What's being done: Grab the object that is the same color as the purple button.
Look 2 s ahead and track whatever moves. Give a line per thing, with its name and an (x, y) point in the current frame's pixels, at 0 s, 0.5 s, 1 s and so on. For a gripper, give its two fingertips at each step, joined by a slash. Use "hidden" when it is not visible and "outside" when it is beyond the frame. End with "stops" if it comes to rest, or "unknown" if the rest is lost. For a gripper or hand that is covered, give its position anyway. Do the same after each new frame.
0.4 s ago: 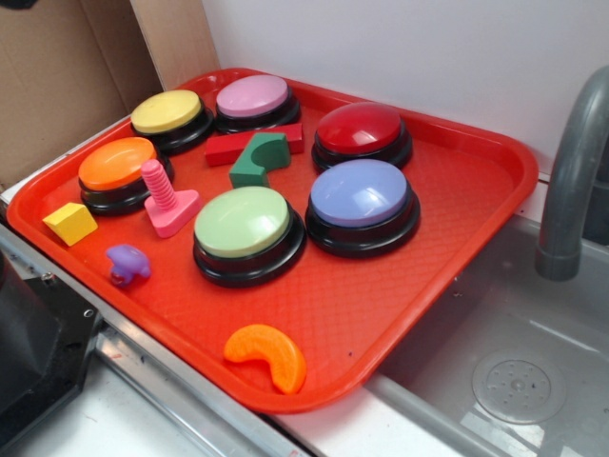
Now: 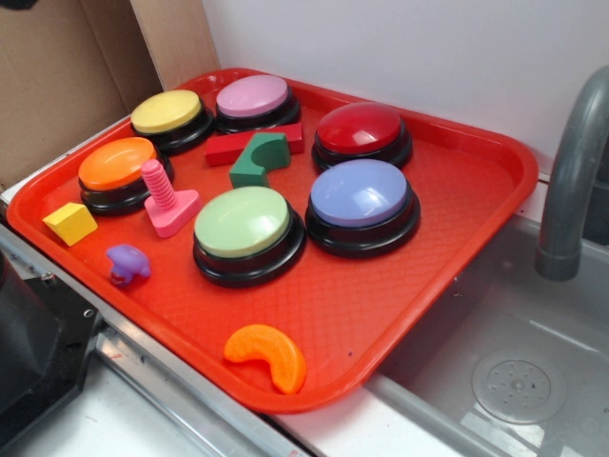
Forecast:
robot's right gripper: outside/(30, 8) (39, 86)/(82, 107) (82, 186)/(127, 214) (107, 241)/(150, 272) (127, 259)/(160, 281)

